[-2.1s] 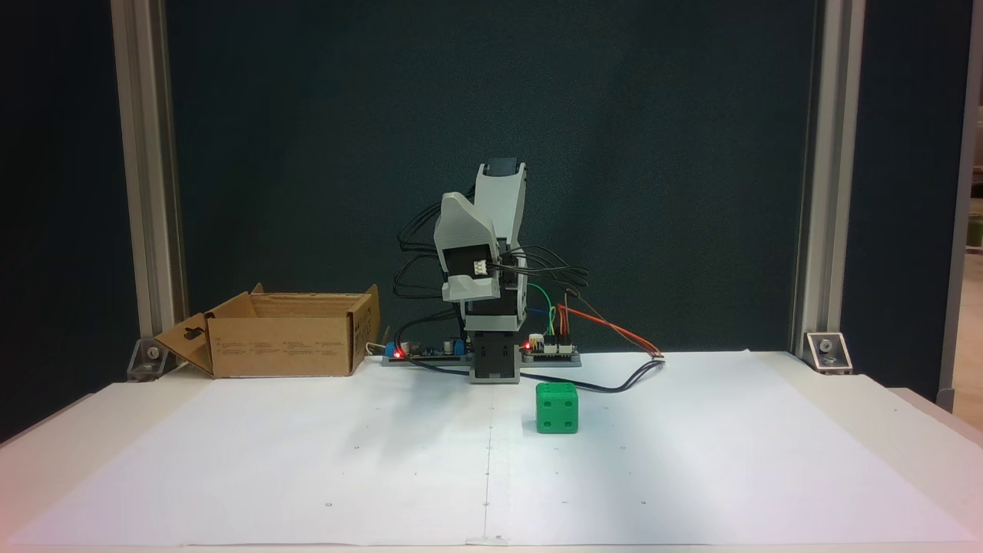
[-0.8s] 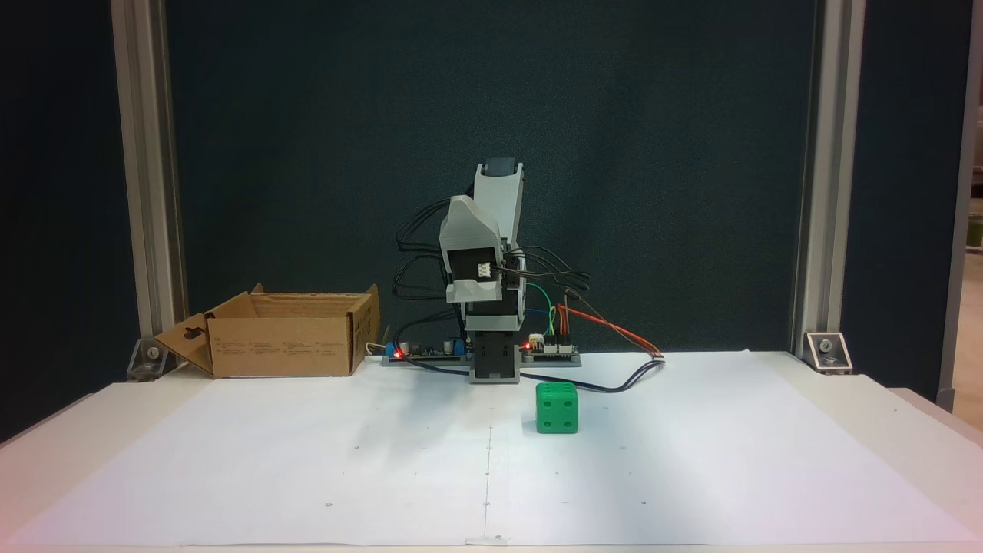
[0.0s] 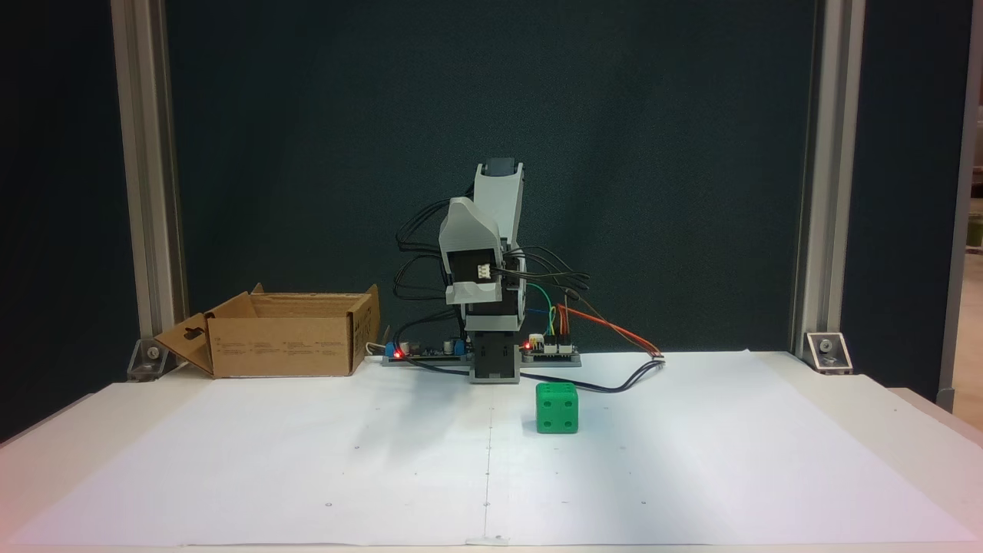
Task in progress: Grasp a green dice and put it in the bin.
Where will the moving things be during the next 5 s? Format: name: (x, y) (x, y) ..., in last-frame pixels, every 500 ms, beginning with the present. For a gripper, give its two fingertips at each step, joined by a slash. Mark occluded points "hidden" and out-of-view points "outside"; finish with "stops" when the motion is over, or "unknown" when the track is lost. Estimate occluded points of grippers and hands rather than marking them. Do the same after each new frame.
grey robot gripper: (459, 200)/(470, 287) (459, 200)/(470, 287) (459, 218)/(463, 304) (476, 234)/(475, 311) (517, 261)/(515, 301) (547, 295)/(541, 295) (549, 320)/(542, 315) (545, 343)/(538, 338) (550, 355)/(542, 351) (560, 369)/(551, 364) (560, 396)/(551, 389)

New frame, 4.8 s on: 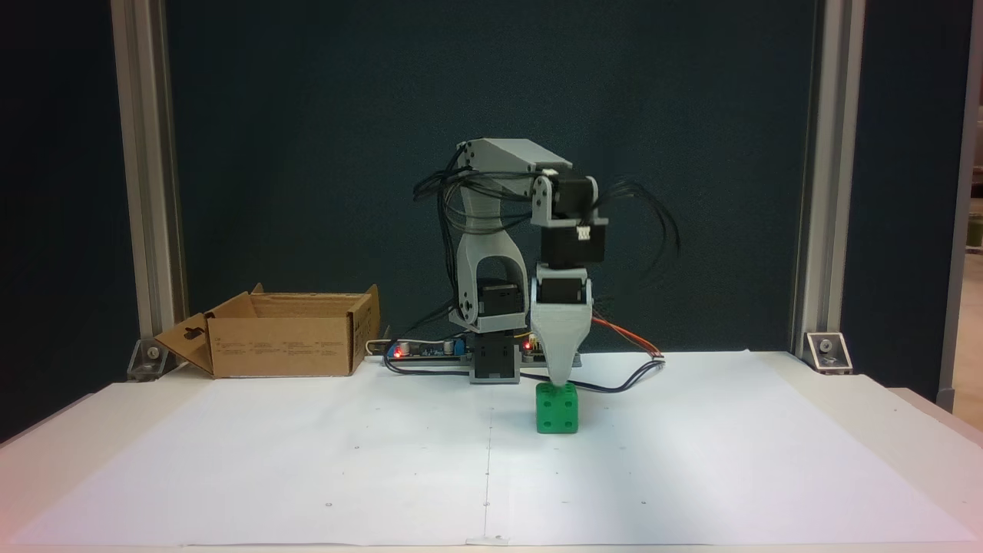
green dice: (556, 409) (556, 409) (556, 409) (556, 409) (546, 370) (533, 321) (395, 247) (293, 253) hidden hidden hidden
grey robot gripper: (559, 386)/(550, 381) (562, 412)/(552, 401) (561, 429)/(552, 413) (552, 437)/(548, 418) (537, 395)/(536, 382) (521, 343)/(522, 335) (364, 255)/(415, 270) (267, 253)/(313, 270) (237, 248)/(291, 278) (251, 252)/(304, 297) (329, 272)/(370, 332)

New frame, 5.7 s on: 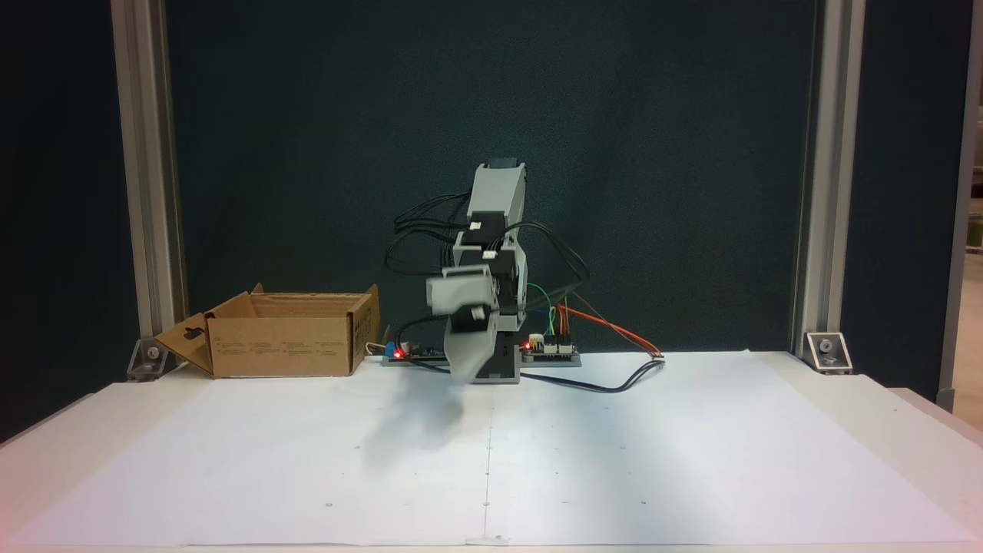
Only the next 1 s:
grey robot gripper: (439, 300)/(462, 381) (464, 259)/(479, 341) (468, 194)/(481, 277)

